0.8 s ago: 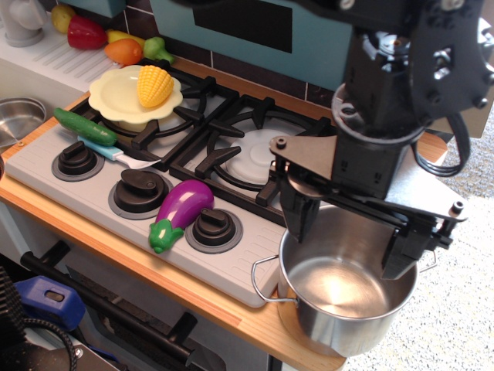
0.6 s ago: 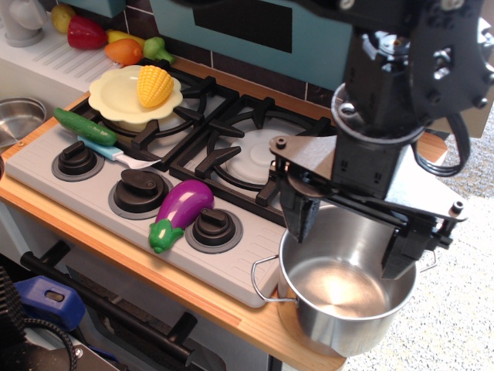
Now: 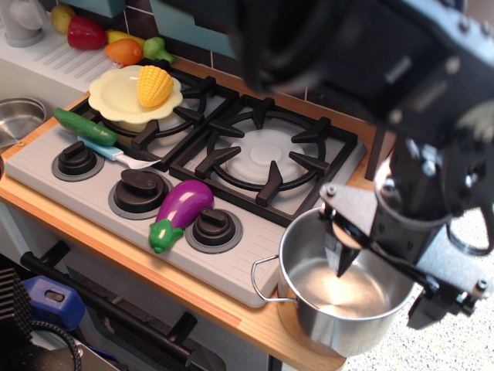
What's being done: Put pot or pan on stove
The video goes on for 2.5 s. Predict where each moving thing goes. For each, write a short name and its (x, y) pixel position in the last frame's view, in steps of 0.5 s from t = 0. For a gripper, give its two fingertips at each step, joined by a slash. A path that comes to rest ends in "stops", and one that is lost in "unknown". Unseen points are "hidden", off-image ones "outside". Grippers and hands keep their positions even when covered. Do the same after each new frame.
steel pot: (345, 279) (343, 280) (336, 285) (324, 254) (290, 141) (284, 93)
black robot gripper: (338, 276)/(412, 327) (341, 311)/(402, 357) (361, 325)/(390, 347) (364, 296)/(377, 310) (322, 182)/(330, 196) (307, 131)/(313, 143)

